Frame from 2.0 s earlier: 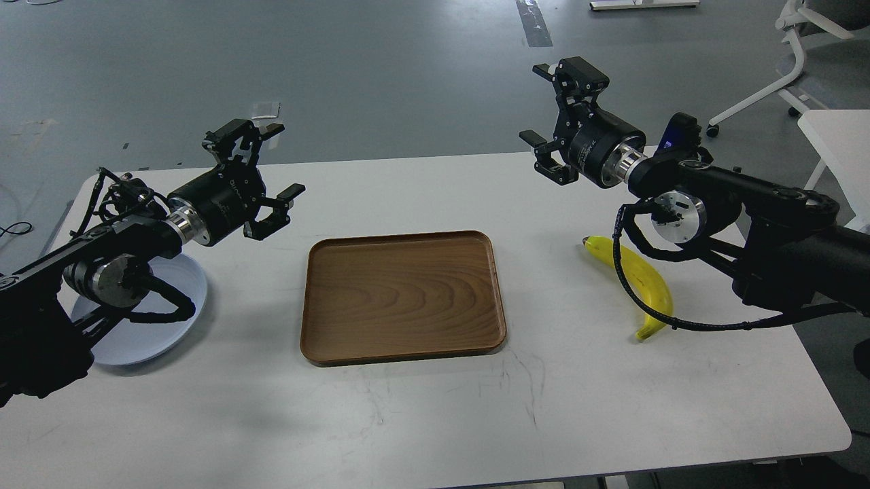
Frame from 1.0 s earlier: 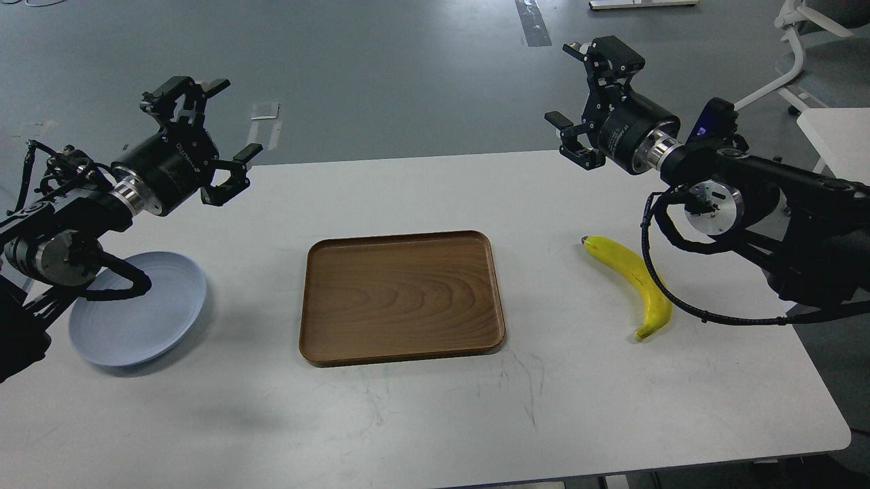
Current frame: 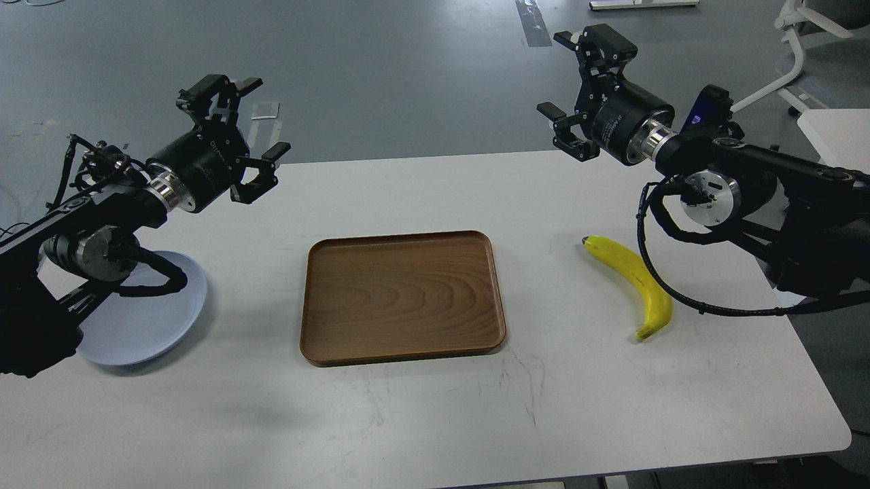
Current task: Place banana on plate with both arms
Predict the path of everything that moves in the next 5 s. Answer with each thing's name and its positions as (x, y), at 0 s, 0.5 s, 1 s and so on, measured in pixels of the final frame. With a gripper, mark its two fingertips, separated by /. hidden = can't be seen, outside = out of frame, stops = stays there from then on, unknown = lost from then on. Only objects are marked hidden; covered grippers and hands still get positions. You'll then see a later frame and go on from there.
light blue plate: (139, 308) (139, 308) (139, 308) (139, 308) (139, 308) (139, 308) (139, 308) (137, 308) (129, 303) (133, 293) (127, 251)
robot's left gripper: (252, 74)/(283, 133) (251, 67)/(261, 122) (221, 124)/(180, 130) (127, 249)/(72, 245) (115, 275)/(60, 278) (85, 287)/(39, 299) (82, 288)/(39, 300) (90, 290)/(54, 300) (80, 304)/(80, 304) (78, 297)/(78, 297) (33, 239)/(33, 239)
robot's right gripper: (559, 29)/(541, 95) (556, 38)/(539, 103) (556, 44)/(540, 109) (558, 52)/(542, 115) (570, 60)/(554, 123) (574, 61)/(557, 123) (574, 69)/(559, 130) stops

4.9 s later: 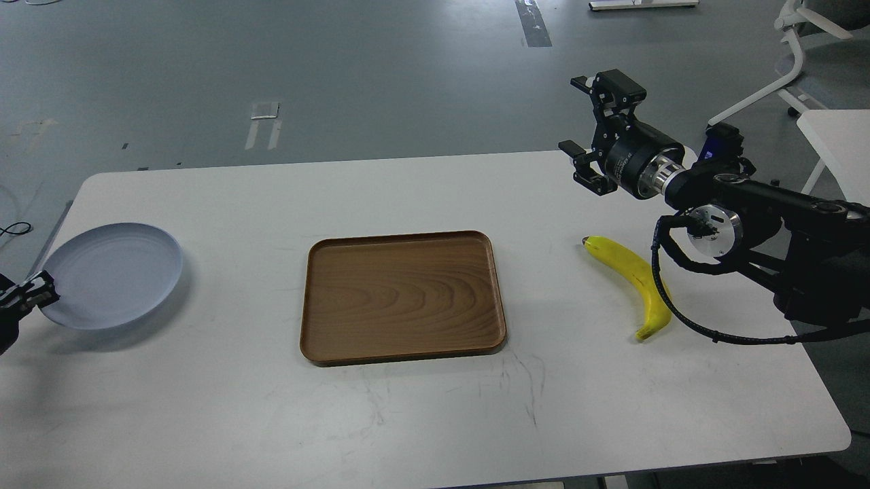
light blue plate: (111, 276) (174, 177) (276, 223) (374, 267) (386, 276) (412, 286) (423, 295) stops
robot's left gripper: (43, 269)/(43, 269) (109, 175)/(109, 175) (273, 204)/(273, 204) (334, 226)/(334, 226) (347, 237)/(347, 237) (369, 239)/(360, 237) (392, 241)/(357, 230) (322, 82)/(309, 120) (297, 62)/(319, 123) (280, 83)/(302, 140) (283, 92)/(303, 149)
robot's right gripper: (576, 74)/(563, 134) (575, 75)/(562, 135) (577, 76)/(563, 136) (583, 72)/(569, 132) (586, 72)/(571, 132) (586, 72)/(572, 132) (597, 67)/(582, 128) (595, 63)/(584, 123) (616, 58)/(605, 117) (612, 156)/(646, 165) (685, 218)/(732, 217)

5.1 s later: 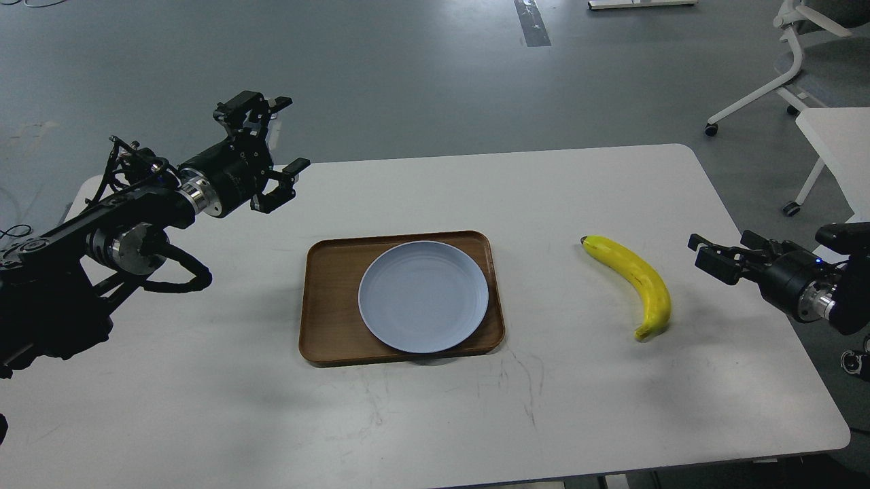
yellow banana: (635, 283) (635, 283) (635, 283) (632, 282) (610, 271) (552, 246) (440, 266) (443, 273) (453, 278) (449, 285) (440, 291)
robot's left gripper: (283, 93)/(303, 150) (277, 81)/(302, 138) stops
robot's right gripper: (691, 239)/(739, 236) (665, 245)/(709, 241) (620, 269)/(662, 263) (615, 276)/(640, 273) (623, 270)/(623, 270) (551, 234)/(551, 234) (441, 260)/(441, 260) (423, 277)/(423, 277) (444, 277)/(460, 264) (447, 278)/(483, 255) (479, 95)/(506, 127)

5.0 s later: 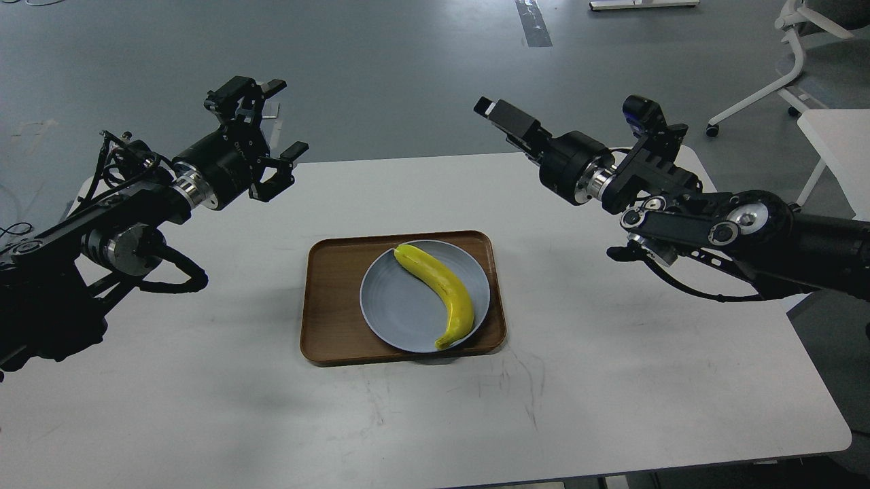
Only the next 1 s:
robot's left gripper: (278, 76)/(302, 133) (257, 110)/(286, 164) (253, 115)/(284, 169)
robot's right gripper: (475, 106)/(505, 133) (506, 98)/(498, 159) (496, 114)/(488, 176)

